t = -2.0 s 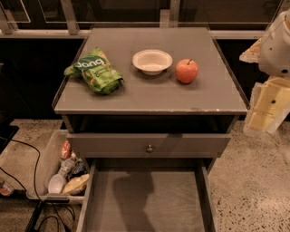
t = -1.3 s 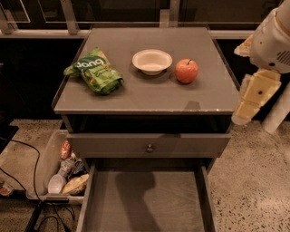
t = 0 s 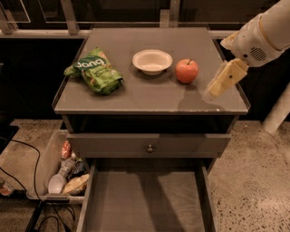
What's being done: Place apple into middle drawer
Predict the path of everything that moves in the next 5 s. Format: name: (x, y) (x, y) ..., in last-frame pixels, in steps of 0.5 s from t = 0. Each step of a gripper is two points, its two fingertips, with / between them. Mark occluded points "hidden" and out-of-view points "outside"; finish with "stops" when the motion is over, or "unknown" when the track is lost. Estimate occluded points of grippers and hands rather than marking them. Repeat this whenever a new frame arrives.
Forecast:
red apple: (187, 71) (187, 71) (187, 71) (187, 71) (187, 71) (184, 72) (182, 73) (183, 73) (185, 73) (190, 73) (200, 76)
white robot gripper with yellow fingers: (208, 95)/(222, 43) (197, 86)/(217, 42) (187, 81)/(208, 45) (180, 82)/(199, 50) (177, 85)/(196, 55) (176, 83)/(191, 60) (176, 81)/(186, 65) (177, 81)/(187, 65) (179, 81)/(189, 65) (184, 81)/(194, 64) (194, 86)/(204, 66)

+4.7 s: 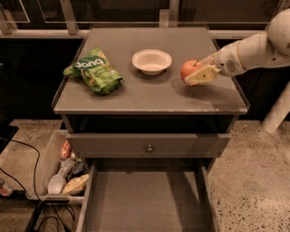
red apple: (193, 72) (203, 78) (210, 87) (213, 99) (206, 127) (189, 154) (180, 166) (175, 172) (169, 181) (165, 185) (162, 190)
white robot gripper with yellow fingers: (187, 81)/(197, 63) (198, 88)/(208, 67) (205, 98)/(215, 74) (207, 111)/(217, 86) (200, 141)/(210, 113) (183, 168)/(192, 142) (174, 179)/(184, 155) (168, 184)/(178, 162) (161, 191)/(172, 173) (158, 195)/(169, 178) (155, 199)/(166, 183)

